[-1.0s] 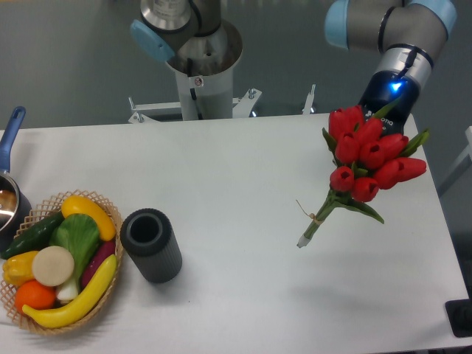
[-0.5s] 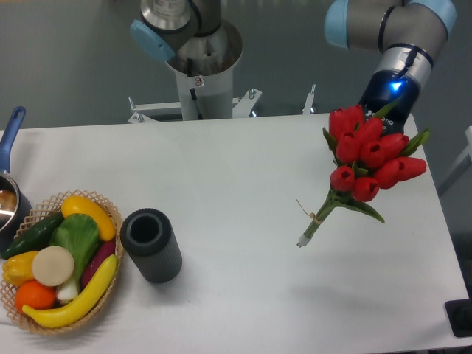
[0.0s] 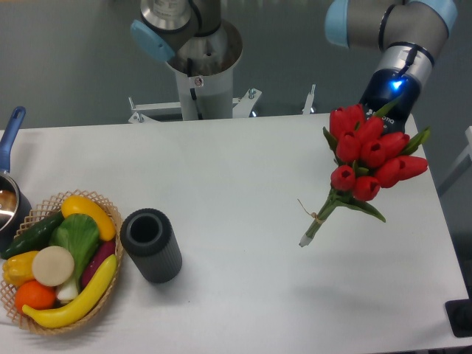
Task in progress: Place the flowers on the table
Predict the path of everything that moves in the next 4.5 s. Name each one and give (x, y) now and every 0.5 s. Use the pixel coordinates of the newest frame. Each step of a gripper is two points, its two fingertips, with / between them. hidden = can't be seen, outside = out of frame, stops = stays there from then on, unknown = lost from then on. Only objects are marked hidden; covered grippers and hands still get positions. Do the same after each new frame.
red tulip bouquet: (366, 164) (372, 169) (363, 180) (340, 202) (319, 221) (307, 231) (298, 243) (296, 247) stops
gripper: (357, 188)/(335, 178) (368, 191)/(346, 183) (367, 195)/(346, 188) (349, 209)/(330, 202) (334, 216)/(318, 208) (326, 228)/(312, 218) (309, 244)/(295, 233) (324, 253)/(292, 229) (369, 246)/(325, 228) (423, 214)/(372, 199)

